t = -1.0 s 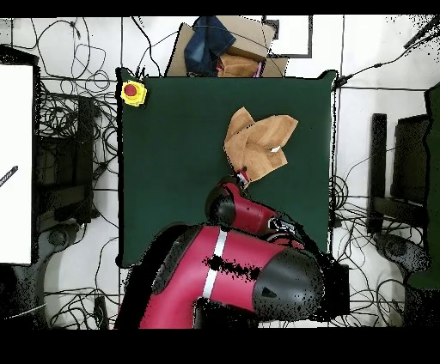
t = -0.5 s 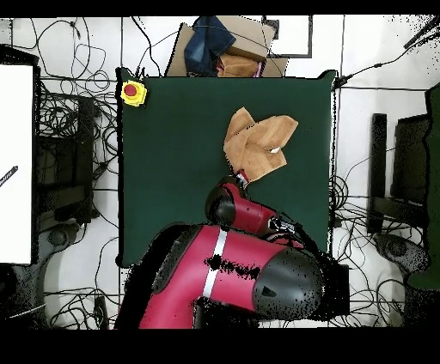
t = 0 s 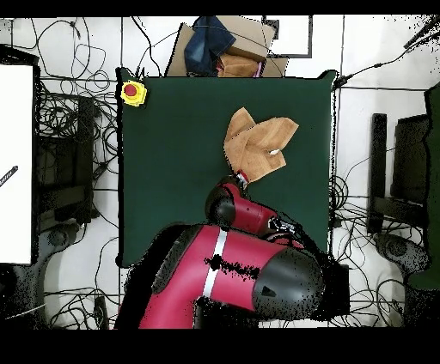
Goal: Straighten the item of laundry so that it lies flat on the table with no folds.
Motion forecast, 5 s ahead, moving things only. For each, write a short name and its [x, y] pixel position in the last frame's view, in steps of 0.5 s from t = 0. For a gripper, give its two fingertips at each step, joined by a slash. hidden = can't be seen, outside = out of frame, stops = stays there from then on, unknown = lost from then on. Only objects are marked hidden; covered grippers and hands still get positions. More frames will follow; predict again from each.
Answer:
tan towel: [258, 145] [258, 145] [256, 144] [248, 148] [245, 153] [243, 160] [241, 172] [239, 178] [237, 180] [228, 186] [227, 187]
gripper: [237, 173]/[237, 173] [237, 172]/[237, 172] [238, 170]/[238, 170] [236, 174]/[236, 174] [233, 181]/[233, 181] [230, 190]/[230, 190] [227, 201]/[227, 201] [224, 209]/[224, 209] [222, 210]/[222, 210] [210, 213]/[210, 213] [213, 216]/[213, 216]

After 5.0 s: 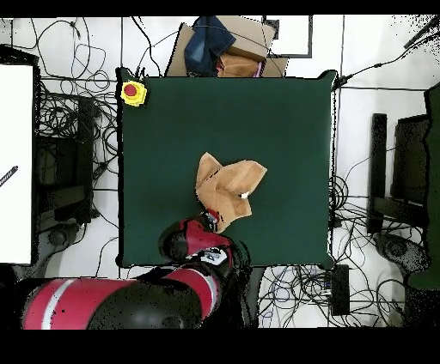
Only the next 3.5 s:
tan towel: [227, 187] [228, 184] [231, 180] [236, 174] [244, 165] [247, 159] [241, 156] [238, 153]
gripper: [214, 216]/[214, 216] [229, 209]/[230, 208] [241, 199]/[242, 199] [249, 189]/[249, 189] [253, 175]/[253, 174] [258, 168]/[258, 168] [255, 163]/[255, 163] [251, 160]/[251, 160]

